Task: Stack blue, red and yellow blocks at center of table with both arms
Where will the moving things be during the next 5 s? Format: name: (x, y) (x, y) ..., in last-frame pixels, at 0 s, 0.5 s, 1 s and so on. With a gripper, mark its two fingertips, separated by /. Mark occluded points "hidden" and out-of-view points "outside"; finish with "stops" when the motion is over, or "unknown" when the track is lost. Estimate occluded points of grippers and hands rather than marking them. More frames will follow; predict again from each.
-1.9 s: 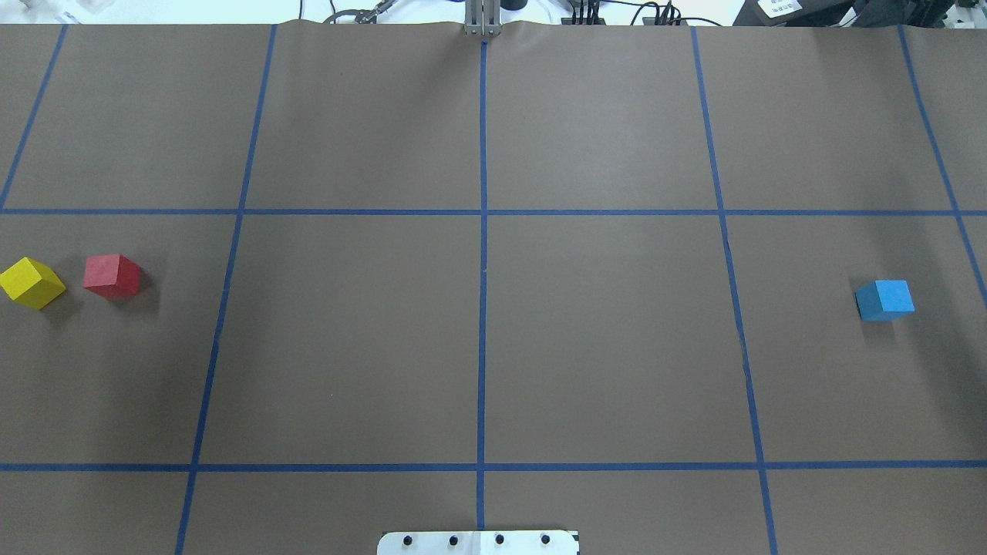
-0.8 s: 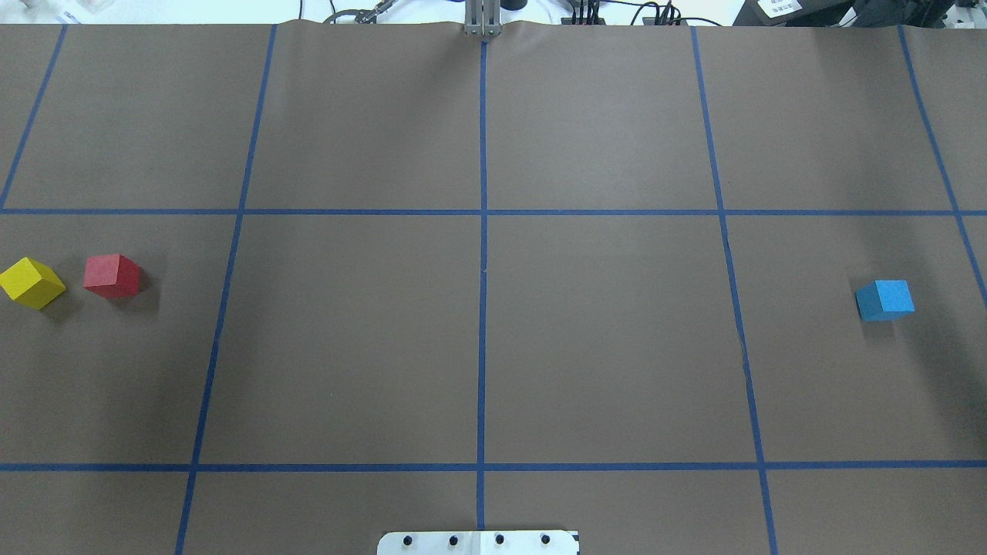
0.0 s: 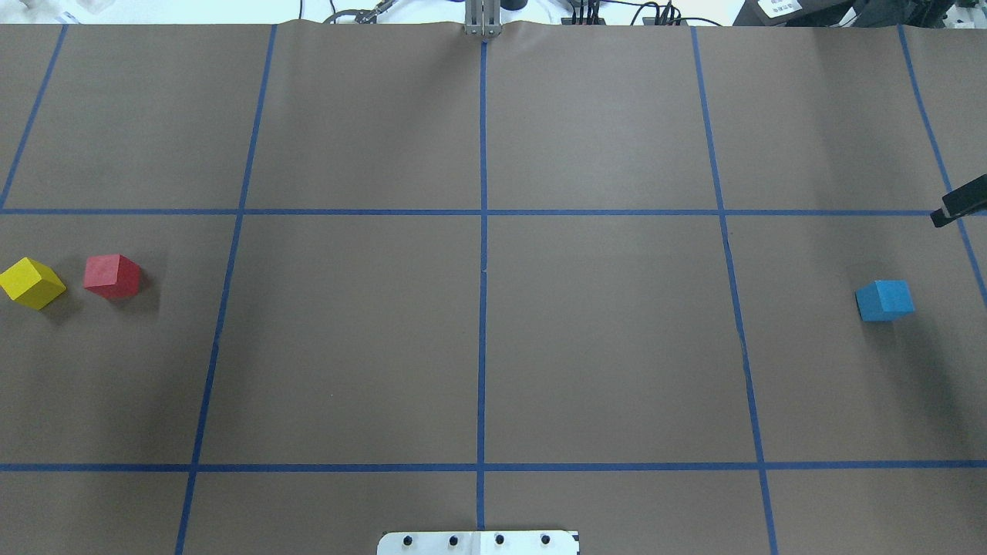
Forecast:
blue block: (885, 301) (885, 301) (885, 301) (885, 301) (885, 301) (885, 301) (878, 298) (825, 246) (706, 192) hidden hidden
robot's right gripper: (937, 221)/outside (898, 251)/(949, 246) (884, 281)/(936, 277) (873, 295)/(924, 289) (864, 299)/(915, 293) (863, 300)/(910, 294) (864, 298)/(892, 295) (826, 254)/(854, 253) (690, 179)/(722, 178) (544, 172)/(577, 170) (484, 199)/(515, 196)

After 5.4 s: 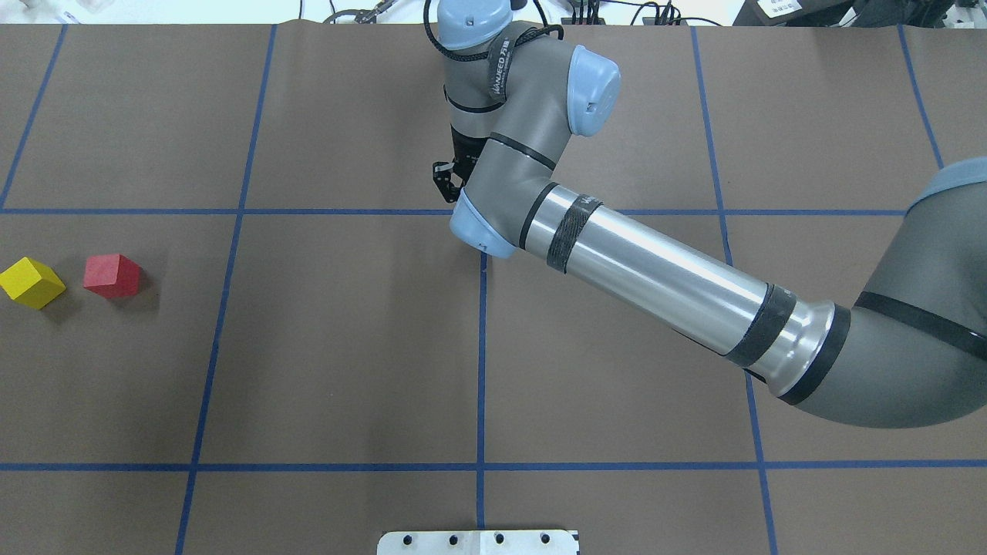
robot's left gripper: outside outside outside outside outside outside outside (30, 237)/(94, 235) (71, 251)/(130, 249) (70, 256)/(129, 254) (79, 269)/(138, 268)
robot's right gripper: (466, 222)/(498, 219) (460, 237)/(491, 235) (470, 243)/(501, 242) (466, 245)/(499, 245) (455, 233)/(511, 234) (498, 170)/(557, 177) (608, 140)/(664, 147) (650, 145)/(706, 149) stops

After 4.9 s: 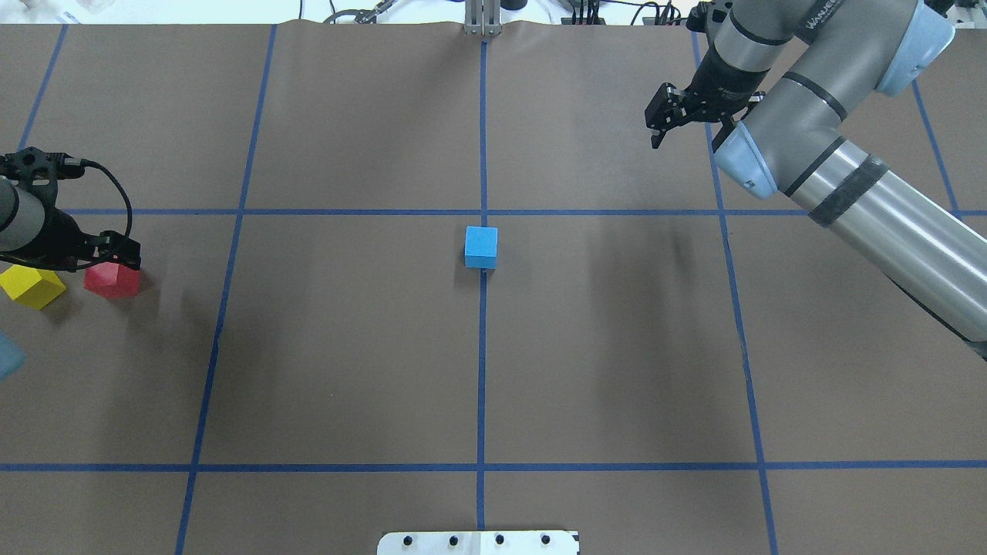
red block: (113, 276) (113, 277) (115, 277) (134, 264) (205, 230) (320, 222) (405, 211) (454, 209) (470, 214) (474, 221) (476, 226)
robot's left gripper: (77, 266)/(136, 264) (78, 274)/(137, 273) (89, 276)/(133, 275) (104, 271)/(138, 270) (193, 220)/(228, 220) (307, 217)/(343, 219) (403, 207)/(437, 210) (450, 210)/(485, 210) (458, 215)/(492, 218) (459, 218)/(492, 222) (463, 226)/(496, 230)
robot's right gripper: (655, 147)/(710, 151) (655, 146)/(710, 151) (654, 146)/(709, 150) (655, 144)/(710, 149) (661, 142)/(717, 147) (669, 126)/(726, 132) stops

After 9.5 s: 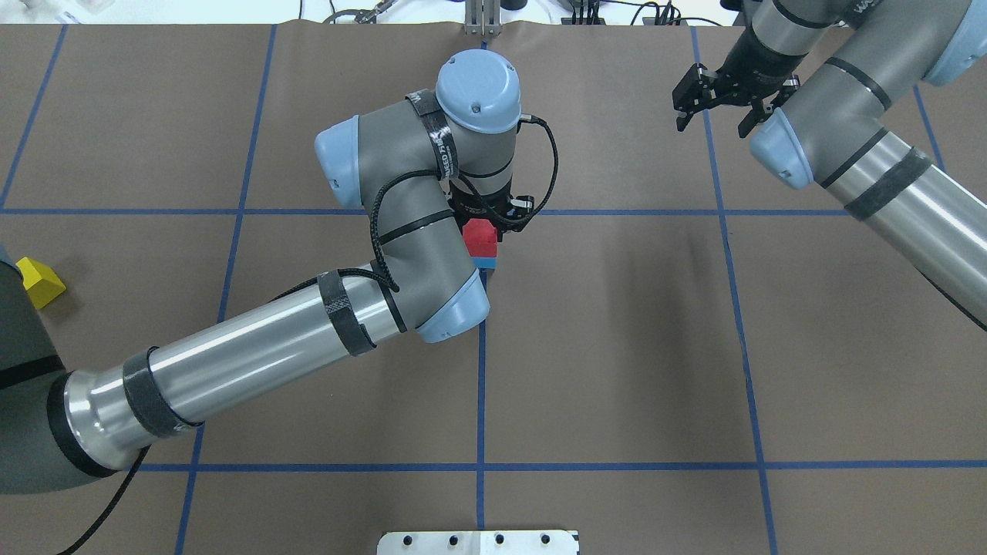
robot's left gripper: (464, 234)/(497, 237) (462, 233)/(497, 235) (452, 227)/(509, 232) (447, 195)/(508, 198) (341, 182)/(403, 183) (178, 192)/(243, 193) (78, 180)/(138, 204) (17, 209)/(65, 242) (2, 242)/(45, 274) outside/(37, 279) outside/(38, 280)

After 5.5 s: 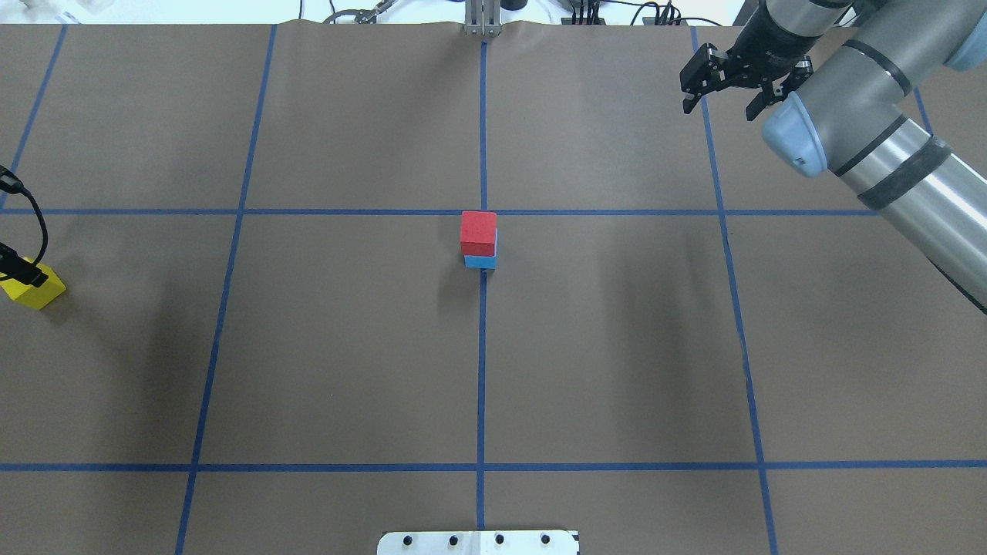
yellow block: (32, 284) (32, 284) (32, 284) (33, 283) (53, 273) (74, 263) (109, 235) (191, 181) (329, 167) (438, 167) (475, 173)
robot's left gripper: outside/(40, 282) outside/(40, 284) (4, 264)/(45, 289) (4, 269)/(44, 294) (10, 274)/(43, 294) (36, 277)/(58, 292) (97, 228)/(124, 237) (180, 169)/(214, 176) (320, 170)/(359, 173) (427, 166)/(466, 166) (461, 177)/(498, 177)
robot's right gripper: (687, 111)/(744, 117) (688, 110)/(745, 116) (689, 109)/(746, 115) (689, 108)/(747, 115) (690, 108)/(747, 115) (689, 107)/(746, 113) (691, 104)/(748, 111) (693, 102)/(750, 109) (694, 101)/(752, 108) (706, 110)/(763, 115) (723, 118)/(780, 120)

